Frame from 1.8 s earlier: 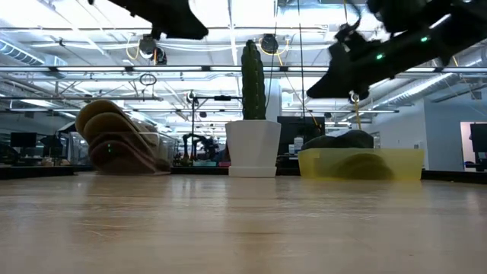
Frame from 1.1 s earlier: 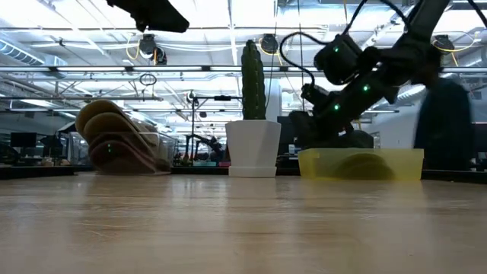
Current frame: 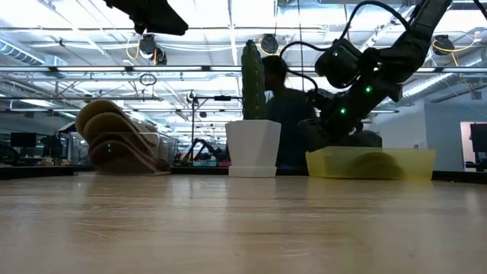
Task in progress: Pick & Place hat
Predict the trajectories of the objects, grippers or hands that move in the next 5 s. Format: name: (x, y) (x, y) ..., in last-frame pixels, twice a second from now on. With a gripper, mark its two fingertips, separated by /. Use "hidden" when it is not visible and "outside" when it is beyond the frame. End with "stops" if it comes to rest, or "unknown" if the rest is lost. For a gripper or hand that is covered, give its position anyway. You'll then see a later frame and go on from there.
robot's left gripper: (187, 33)/(190, 29) (191, 29)/(192, 23) (193, 11)/(191, 1) (154, 38)/(150, 27) (141, 59)/(136, 49) (139, 85)/(133, 78) (136, 103)/(131, 98) (132, 100)/(127, 95) (120, 87)/(114, 80) (117, 80)/(109, 72) (119, 81)/(112, 74)
robot's right gripper: (315, 147)/(316, 147) (304, 118)/(305, 118) (338, 80)/(337, 81) (366, 99)/(365, 100) (369, 102)/(368, 103) (372, 111)/(371, 112) (374, 118)/(373, 118) (377, 119)/(376, 120) (380, 103)/(379, 104) (389, 71)/(386, 72) (385, 80)/(383, 81)

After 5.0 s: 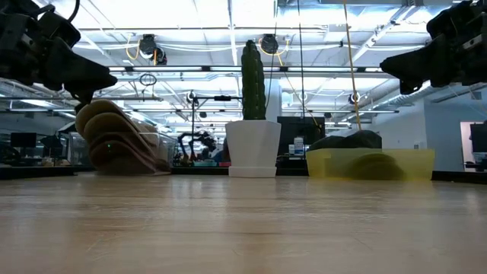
robot's left gripper: (119, 81)/(112, 74) (120, 81)/(112, 74) (121, 73)/(114, 65) (122, 70)/(116, 61) (120, 77)/(117, 74) stops

